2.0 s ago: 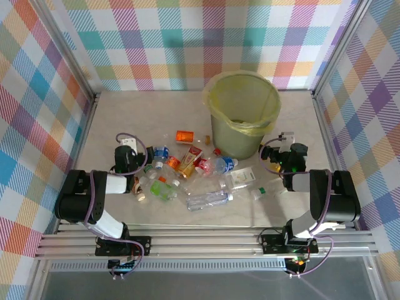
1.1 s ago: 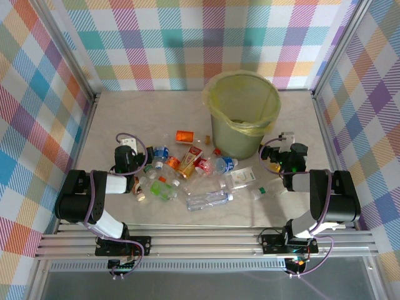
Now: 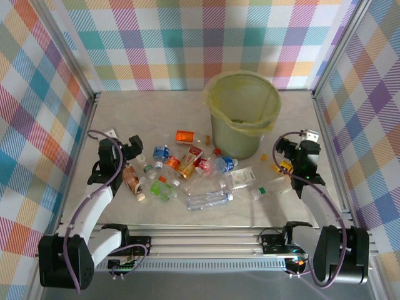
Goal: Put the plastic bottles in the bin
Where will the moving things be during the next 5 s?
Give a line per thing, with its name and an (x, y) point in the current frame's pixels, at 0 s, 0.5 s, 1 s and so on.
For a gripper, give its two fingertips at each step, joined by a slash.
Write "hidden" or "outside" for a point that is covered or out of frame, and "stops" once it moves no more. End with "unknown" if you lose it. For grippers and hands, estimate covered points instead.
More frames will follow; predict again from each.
brown coffee bottle: (132, 181) (132, 181) (132, 181) (130, 178) (126, 170) (134, 143) (170, 123) (183, 121) (191, 119) (195, 117) (217, 105)
robot's left gripper: (113, 147)/(134, 138) (115, 190)/(133, 175) (121, 190)/(137, 177) (126, 182)/(135, 174) (118, 171)/(126, 165) (130, 140)/(139, 136) (173, 119)/(181, 123) (187, 117)/(193, 124) (190, 119)/(197, 126) (186, 115)/(201, 132) (164, 116)/(184, 130)
robot's right gripper: (284, 138)/(307, 144) (295, 144)/(317, 156) (295, 143)/(318, 155) (285, 134)/(311, 143) (266, 117)/(293, 119) (238, 110)/(259, 109) (207, 111)/(221, 109) (184, 116)/(197, 112) (181, 116)/(190, 113) (186, 114)/(194, 111) (219, 76)/(230, 75)

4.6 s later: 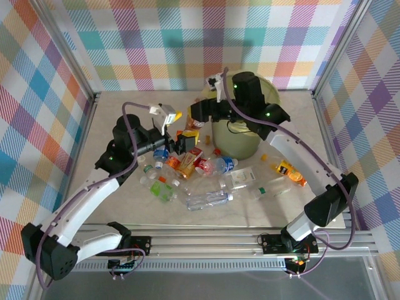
brown coffee bottle: (196, 117) (223, 102) (243, 95) (239, 110) (243, 116) (251, 119) stops
clear bottle with dark green label: (144, 163) (144, 163) (144, 163) (144, 163) (144, 163) (144, 163) (144, 163) (144, 163) (143, 161) (139, 152) (134, 142)
robot's left gripper: (182, 115)/(198, 132) (159, 116)/(181, 128) (143, 119)/(168, 122) (138, 123)/(163, 124) (130, 134)/(156, 131) (123, 151)/(145, 143) (126, 161)/(145, 151) (129, 161)/(145, 149) (132, 163)/(144, 152) (131, 155)/(140, 147) (124, 137)/(132, 128)
robot's right gripper: (189, 110)/(198, 107) (229, 71)/(241, 70) (236, 87)/(249, 87) (231, 103)/(244, 104) (231, 111)/(248, 111) (232, 97)/(254, 95) (245, 96)/(269, 95) (244, 102)/(269, 101) (242, 102)/(265, 101) (239, 103)/(262, 101) (229, 103)/(251, 99)

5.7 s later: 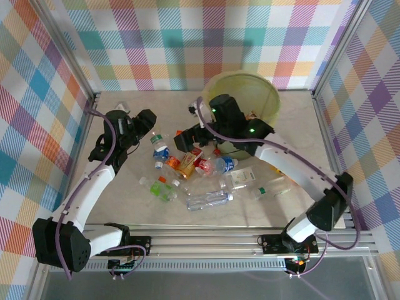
clear bottle with dark green label: (153, 132) (154, 131) (155, 131) (159, 129) (183, 108) (215, 82) (234, 86) (239, 92) (240, 100) (240, 107) hidden
robot's left gripper: (145, 122)/(153, 114) (147, 121)/(155, 114) (149, 122)/(157, 114) (144, 124)/(157, 111) (118, 125)/(133, 112) (122, 140)/(139, 127) (126, 147)/(143, 134) (125, 149)/(141, 135) (126, 150)/(142, 136) (126, 151)/(143, 138) (129, 163)/(146, 149)
robot's right gripper: (175, 140)/(192, 129) (157, 149)/(171, 142) (152, 145)/(160, 142) (154, 142)/(161, 139) (172, 132)/(180, 130) (218, 96)/(228, 93) (237, 99)/(246, 98) (235, 111)/(244, 109) (237, 120)/(245, 118) stops

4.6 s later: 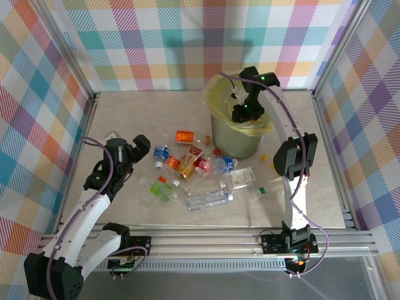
bottle with lime green label: (159, 189) (159, 189) (159, 189) (159, 189) (159, 189) (158, 192) (154, 186) (151, 163) (165, 131) (177, 125) (186, 123)
robot's left gripper: (126, 154)/(143, 140) (129, 165)/(146, 151) (132, 180)/(149, 165) (143, 196)/(158, 179) (148, 197)/(163, 181) (149, 197)/(161, 185) (149, 187)/(157, 179) (144, 159)/(153, 154) (164, 124)/(173, 125) (182, 115)/(190, 121) (190, 116)/(197, 123)
robot's right gripper: (238, 123)/(246, 121) (236, 121)/(246, 118) (232, 120)/(247, 115) (233, 107)/(255, 101) (240, 105)/(263, 100) (242, 100)/(266, 96) (238, 99)/(262, 94) (232, 97)/(252, 94) (200, 109)/(217, 103) (179, 104)/(190, 98) (171, 109)/(178, 105)

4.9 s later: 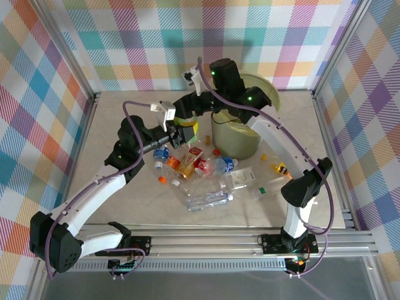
bottle with lime green label: (186, 124) (192, 121) (207, 112) (231, 98) (242, 95) (241, 103) (241, 110) (240, 115) (239, 119) hidden hidden
robot's left gripper: (190, 116)/(197, 123) (185, 113)/(200, 127) (168, 115)/(185, 130) (155, 117)/(177, 127) (147, 118)/(170, 123) (142, 121)/(166, 121) (142, 124)/(166, 122) (139, 133)/(162, 128) (141, 143)/(163, 138) (148, 151)/(167, 147) (150, 150)/(168, 145)
robot's right gripper: (170, 110)/(179, 105) (176, 109)/(182, 106) (194, 94)/(201, 90) (233, 68)/(242, 66) (233, 76)/(242, 75) (233, 92)/(241, 91) (233, 97)/(240, 97) (233, 106)/(240, 106) (228, 104)/(244, 105) (231, 93)/(254, 94) (255, 107)/(280, 110)

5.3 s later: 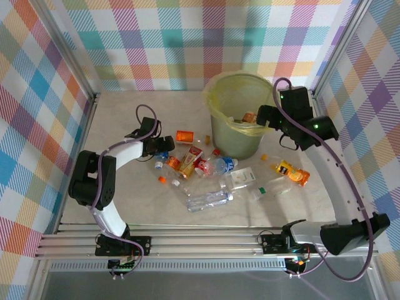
small water bottle with blue label: (161, 152) (159, 152) (156, 148) (160, 136) (177, 134) (188, 136) (194, 136) (196, 134) (197, 133) (206, 119) (215, 106)
green bin with yellow liner: (241, 114) (241, 114) (241, 114) (237, 113) (229, 110) (224, 108) stops
clear bottle with orange label: (186, 137) (186, 137) (186, 137) (185, 137) (179, 135) (171, 133) (167, 133) (165, 133) (162, 133) (160, 135) (157, 137)
robot's left gripper: (151, 149)/(169, 145) (152, 151)/(164, 147) (148, 145)/(159, 141) (154, 130)/(166, 128) (182, 129)/(192, 133) (191, 133)/(199, 139) (201, 131)/(209, 139) (200, 128)/(208, 137) (194, 122)/(209, 137) (178, 120)/(195, 135) (154, 125)/(177, 128)
robot's right gripper: (265, 114)/(291, 119) (266, 123)/(291, 130) (256, 121)/(280, 128) (240, 120)/(259, 125) (209, 123)/(223, 124) (202, 118)/(216, 116) (195, 121)/(207, 116) (192, 121)/(201, 119) (193, 119)/(200, 117) (212, 75)/(223, 73) (218, 69)/(231, 68)

